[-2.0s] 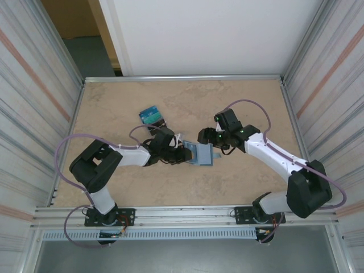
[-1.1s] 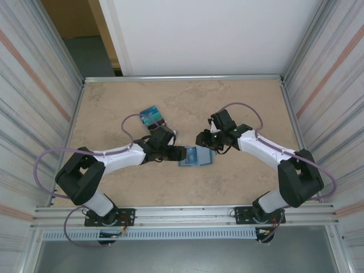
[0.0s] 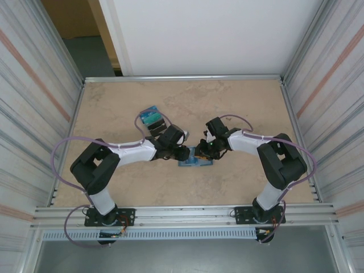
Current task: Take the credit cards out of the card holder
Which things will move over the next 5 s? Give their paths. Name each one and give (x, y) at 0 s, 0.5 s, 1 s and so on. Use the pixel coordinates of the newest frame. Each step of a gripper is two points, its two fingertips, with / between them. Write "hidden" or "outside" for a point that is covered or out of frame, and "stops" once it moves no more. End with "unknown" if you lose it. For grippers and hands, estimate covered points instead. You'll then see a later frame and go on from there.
blue credit card: (190, 155) (191, 155) (191, 155) (191, 155) (191, 154) (192, 154) (192, 154) (193, 154) (196, 154) (197, 154) (199, 154)
robot's left gripper: (185, 152)/(189, 153) (184, 154)/(187, 155) (183, 154)/(186, 155) (183, 154)/(185, 154) (184, 154)/(185, 154) (184, 153)/(186, 154) (184, 153)/(186, 154) (184, 153)/(186, 154) (180, 152)/(181, 152) (183, 150)/(185, 150) (194, 153)/(196, 153)
robot's right gripper: (196, 155)/(199, 157) (196, 156)/(198, 157) (195, 156)/(197, 157) (195, 156)/(196, 157) (195, 156)/(196, 156) (196, 155)/(197, 156) (196, 155)/(197, 156) (198, 155)/(198, 155) (201, 155)/(201, 155) (203, 154)/(203, 154) (205, 155)/(205, 155)

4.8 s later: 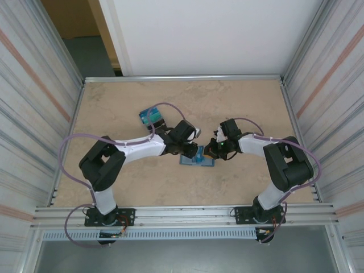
blue credit card: (198, 154) (200, 154) (198, 153) (197, 152) (199, 147) (199, 144) (195, 147) (193, 150) (193, 148) (190, 138) (191, 135)
robot's left gripper: (194, 148)/(196, 149) (195, 153)/(196, 153) (195, 153)/(196, 154) (195, 154)/(196, 154) (191, 148)/(197, 151) (178, 128)/(188, 139) (181, 134)/(184, 145) (191, 149)/(191, 151) (190, 148)/(190, 148) (184, 136)/(184, 136) (186, 130)/(186, 130)
robot's right gripper: (204, 154)/(204, 155) (206, 154)/(206, 154) (202, 152)/(203, 153) (202, 152)/(202, 152) (208, 147)/(208, 147) (201, 142)/(201, 142) (196, 147)/(196, 147) (196, 151)/(196, 151) (200, 145)/(205, 139) (207, 138)/(221, 129) (199, 136)/(204, 129)

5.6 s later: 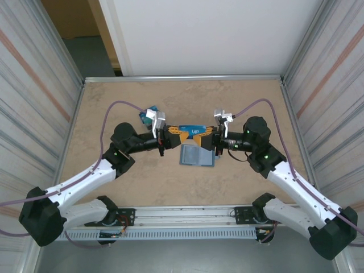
blue credit card: (192, 132) (193, 135) (194, 138) (193, 140) (192, 142) (177, 131) (162, 119) (150, 110) (150, 110) (151, 111) (157, 112)
clear tray with cards: (153, 121) (153, 121) (153, 121) (153, 121) (153, 121) (153, 121) (153, 121) (153, 121) (153, 121) (155, 120) (161, 122)
robot's left gripper: (187, 132)/(188, 132) (184, 124)/(189, 140) (185, 120)/(189, 141) (193, 135)/(194, 146) (192, 140)/(192, 141) (165, 113)/(165, 113) (149, 105)/(149, 105) (149, 106)/(149, 106) (149, 107)/(149, 108) (151, 110)/(152, 111) (161, 112)/(161, 112)
robot's right gripper: (194, 137)/(194, 136) (197, 138)/(197, 137) (197, 146)/(197, 145) (195, 150)/(195, 150) (194, 154)/(198, 143) (200, 143)/(213, 130) (209, 132)/(228, 126) (211, 131)/(230, 128) stops

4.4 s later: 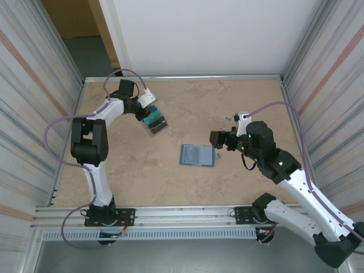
blue credit card: (150, 111) (156, 111) (160, 113) (163, 114) stops
clear tray with cards: (154, 120) (160, 122) (163, 123) (166, 124) stops
robot's left gripper: (151, 110)/(151, 110) (159, 112)/(159, 112) (165, 114)/(166, 114) (160, 104)/(162, 108) (144, 95)/(159, 110) (117, 118)/(138, 119) (114, 124)/(134, 120) (116, 126)/(135, 121) (122, 125)/(141, 123) (125, 123)/(145, 122) (124, 122)/(144, 121)
robot's right gripper: (212, 132)/(232, 129) (211, 132)/(230, 129) (207, 134)/(226, 131) (208, 134)/(226, 132) (203, 141)/(218, 139) (188, 154)/(201, 151) (184, 157)/(197, 154) (185, 157)/(197, 154) (186, 157)/(195, 156) (185, 164)/(192, 161) (192, 162)/(201, 159)

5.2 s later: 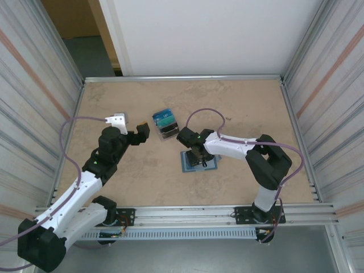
robot's left gripper: (124, 122)/(144, 121) (131, 124)/(151, 125) (152, 130)/(172, 138) (163, 143)/(180, 153) (170, 150)/(186, 162) (169, 148)/(185, 159) (174, 143)/(190, 154) (172, 144)/(188, 156) stops
robot's right gripper: (195, 161)/(204, 158) (206, 158)/(213, 157) (217, 153)/(223, 153) (206, 148)/(212, 149) (198, 154)/(201, 155) (199, 158)/(201, 159) (200, 158)/(202, 159) (199, 158)/(201, 158) stops

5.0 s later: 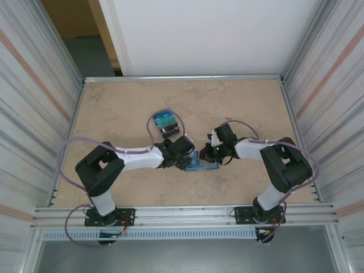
blue credit card: (193, 160) (196, 159) (198, 159) (198, 160) (198, 160) (198, 160) (198, 160) (198, 159) (198, 159) (197, 159) (203, 158)
robot's left gripper: (171, 145)/(186, 157) (171, 145)/(186, 157) (171, 144)/(186, 157) (176, 137)/(191, 150) (178, 140)/(191, 154) stops
robot's right gripper: (199, 158)/(199, 158) (201, 158)/(201, 158) (205, 158)/(205, 158) (205, 158)/(205, 158) (205, 158)/(205, 158) (203, 157)/(207, 159) (201, 157)/(204, 159) (200, 156)/(202, 157) (200, 157)/(201, 158) (199, 157)/(200, 157) (206, 155)/(206, 155)

